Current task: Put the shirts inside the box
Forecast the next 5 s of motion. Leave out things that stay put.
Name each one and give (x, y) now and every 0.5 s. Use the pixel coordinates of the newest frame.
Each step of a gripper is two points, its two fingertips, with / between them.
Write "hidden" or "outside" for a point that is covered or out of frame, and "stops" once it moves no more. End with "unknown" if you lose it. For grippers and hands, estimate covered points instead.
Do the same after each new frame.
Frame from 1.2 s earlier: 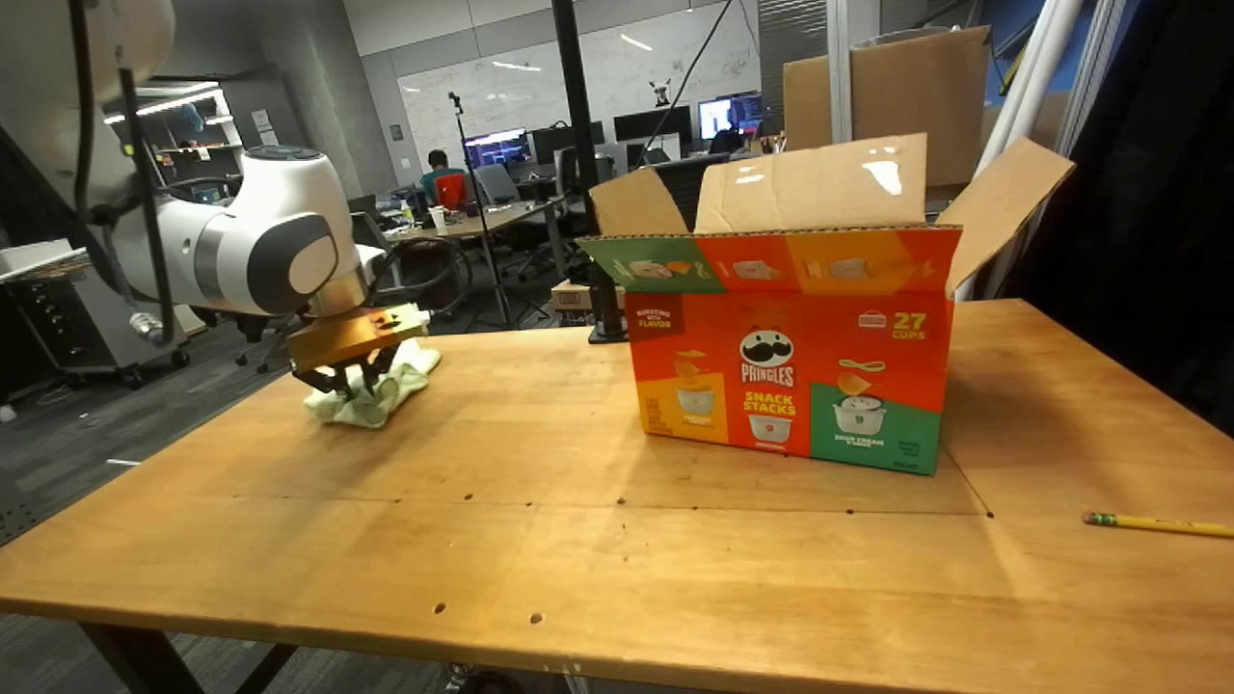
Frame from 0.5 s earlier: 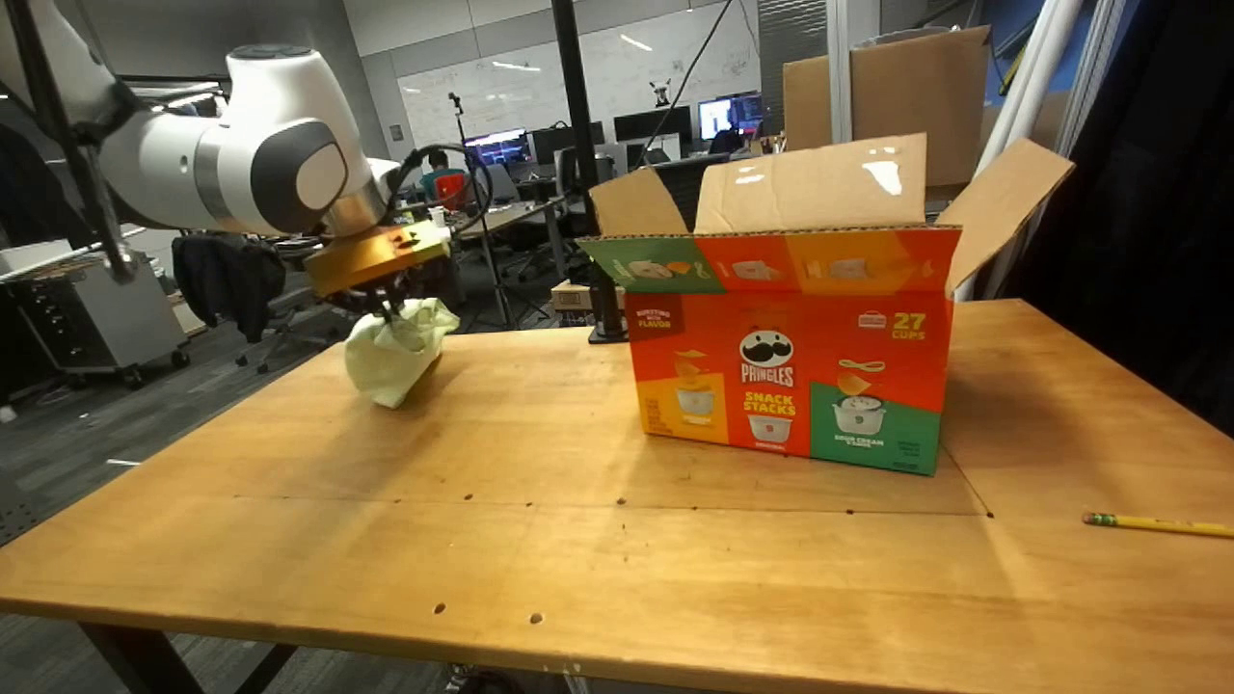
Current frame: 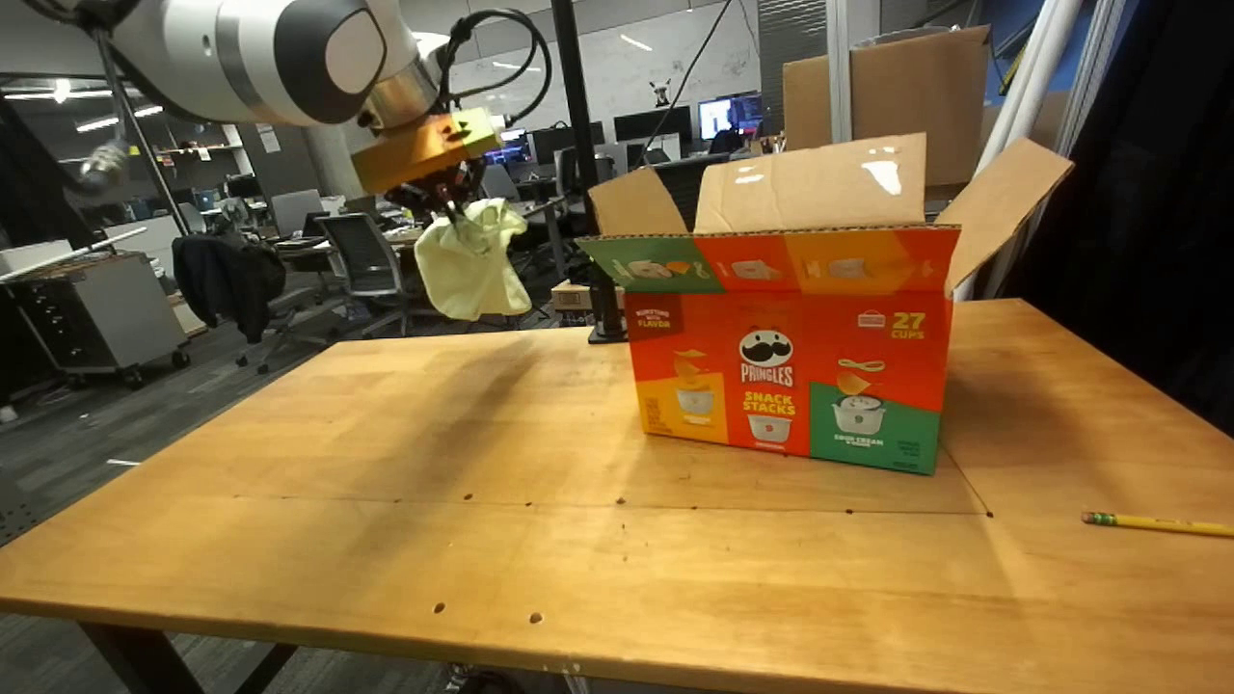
pale green shirt: (472, 260) (528, 201) (604, 148) (681, 95) (758, 42) (788, 64) (789, 79) (790, 116) hidden hidden hidden
gripper: (463, 226)/(457, 228) (523, 163)/(517, 165) (599, 75)/(593, 77) (657, 6)/(651, 9) outside outside outside (784, 24)/(774, 27) (782, 70)/(748, 80) stops

